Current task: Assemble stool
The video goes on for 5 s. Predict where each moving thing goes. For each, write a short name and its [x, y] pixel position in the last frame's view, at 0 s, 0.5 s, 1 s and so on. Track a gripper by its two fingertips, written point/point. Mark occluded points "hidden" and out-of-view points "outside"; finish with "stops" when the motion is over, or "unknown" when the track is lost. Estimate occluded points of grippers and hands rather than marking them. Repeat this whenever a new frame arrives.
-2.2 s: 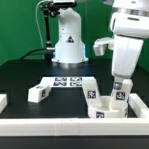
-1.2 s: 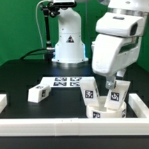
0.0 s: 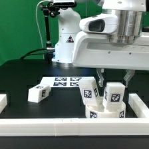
round white stool seat: [105, 110] [107, 110] [109, 110] [117, 111] [117, 110] [117, 110] stops
white tagged stool leg: [114, 97] [114, 97] [114, 97] [117, 97] [119, 96] [115, 95] [112, 96] stops
white tagged stool leg: [89, 92] [91, 93] [93, 92] [102, 90] [103, 89] [104, 89] [104, 90] stops
gripper: [106, 86]/[121, 87] [109, 86]/[124, 88] [111, 86]/[124, 89] [117, 85]/[126, 89] [124, 85]/[128, 89] [121, 86]/[120, 90] [123, 84]/[121, 92] [123, 75]/[126, 81] [117, 75]/[132, 80] [112, 74]/[139, 77] [109, 75]/[139, 76]

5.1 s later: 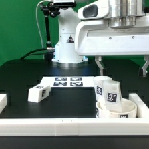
round white stool seat: [116, 111] [116, 111] [116, 111] [116, 111] [116, 111] [116, 111] [116, 111] [116, 111] [113, 112] [110, 113] [111, 113]
white tagged stool leg: [112, 96] [112, 96] [112, 96] [112, 96] [112, 96] [112, 96] [112, 96] [109, 96] [103, 96] [99, 97] [98, 97]
white tagged stool leg: [104, 90] [104, 90] [104, 90] [104, 90] [104, 90] [104, 90] [104, 90] [108, 90] [110, 91] [110, 91] [114, 92]
gripper: [108, 76]/[138, 76] [103, 77]/[132, 75] [107, 79]/[129, 75] [112, 79]/[123, 74] [113, 84]/[121, 78] [113, 93]/[121, 86] [112, 94]/[119, 88] [111, 93]/[117, 89] [99, 93]/[111, 91] [95, 92]/[110, 92] [91, 92]/[106, 94]

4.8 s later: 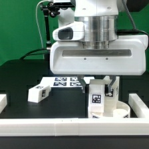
round white stool seat: [109, 113] [113, 113] [115, 113] [115, 113] [117, 113] [118, 113] stops
white tagged stool leg: [97, 97] [100, 96] [102, 97] [104, 98] [108, 98] [110, 99] stops
white tagged stool leg: [111, 92] [117, 92] [118, 92] [117, 92] [117, 92] [118, 93] stops
gripper: [89, 93]/[104, 93] [94, 92]/[107, 95] [95, 91]/[106, 95] [98, 92]/[104, 96] [103, 92]/[105, 97] [106, 90]/[106, 99] [108, 82]/[111, 89] [110, 82]/[127, 88] [108, 83]/[135, 87] [102, 85]/[133, 85] [101, 87]/[125, 84]

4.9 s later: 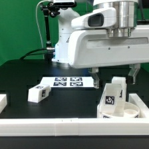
round white stool seat: [118, 113] [118, 113] [118, 113] [118, 113] [118, 113] [118, 113] [118, 113] [113, 113] [110, 113] [109, 113] [112, 113]
white tagged stool leg: [110, 99] [110, 99] [110, 99] [110, 99] [110, 99] [111, 99] [110, 100] [106, 101] [103, 102] stops
white tagged stool leg: [118, 93] [118, 93] [118, 93] [118, 93] [118, 93] [118, 93] [117, 92] [110, 92] [105, 91] [104, 91] [106, 91]
gripper: [101, 87]/[127, 84] [99, 88]/[119, 84] [102, 84]/[112, 79] [101, 84]/[107, 78] [101, 95]/[105, 87] [101, 96]/[104, 90] [100, 95]/[103, 91] [94, 95]/[102, 92] [92, 94]/[104, 93] [92, 94]/[106, 94] [95, 93]/[109, 95]

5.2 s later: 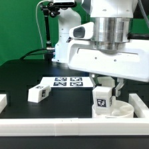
round white stool seat: [113, 113] [117, 112] stops
white tagged stool leg: [103, 101] [106, 100] stops
white tagged stool leg: [107, 91] [113, 90] [115, 90] stops
gripper: [99, 92]/[113, 95] [109, 91]/[119, 95] [118, 91]/[123, 95] [120, 89]/[126, 95] [100, 69]/[116, 72] [100, 70]/[117, 73] [58, 70]/[80, 71] [57, 73]/[79, 74] [26, 83]/[47, 85] [24, 83]/[44, 85] [21, 85]/[40, 87]

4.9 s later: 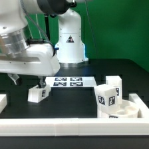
white tagged stool leg: [39, 93] [39, 93] [39, 93] [39, 93] [39, 93] [39, 91] [63, 72] [69, 73] [81, 67] [99, 61] [112, 61]
gripper: [21, 85]/[40, 86] [23, 83]/[42, 85] [23, 86]/[41, 88] [27, 92]/[45, 95] [30, 93]/[43, 96] [32, 90]/[42, 92] [59, 72]/[70, 75] [60, 77]/[71, 80] [72, 68]/[85, 70] [91, 58]/[106, 59] [106, 56]/[122, 56]

